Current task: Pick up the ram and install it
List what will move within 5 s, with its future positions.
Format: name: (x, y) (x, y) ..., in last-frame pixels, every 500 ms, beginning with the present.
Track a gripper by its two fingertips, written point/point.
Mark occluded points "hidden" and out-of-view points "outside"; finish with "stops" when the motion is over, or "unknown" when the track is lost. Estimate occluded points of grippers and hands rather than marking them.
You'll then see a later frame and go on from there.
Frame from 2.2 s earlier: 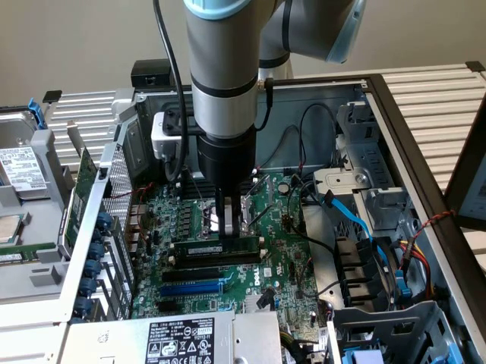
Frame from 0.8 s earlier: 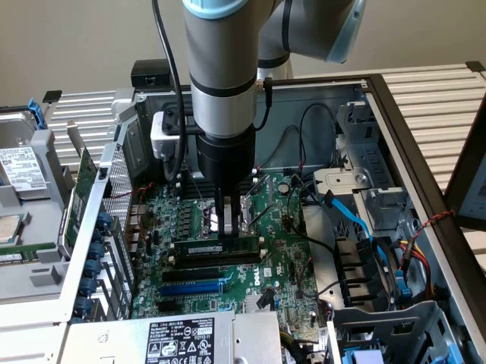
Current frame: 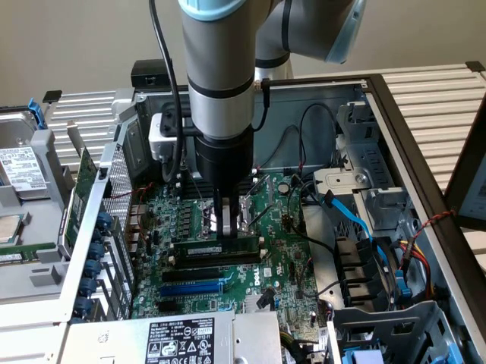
black robot gripper: (228, 245)/(228, 242) (228, 246)/(228, 243) (228, 247)/(228, 244) (228, 249)/(227, 244) (227, 252)/(227, 245) (227, 254)/(227, 245) (227, 256)/(226, 245) (226, 252)/(225, 242) (225, 251)/(224, 240) (224, 249)/(223, 240) (223, 246)/(222, 240)

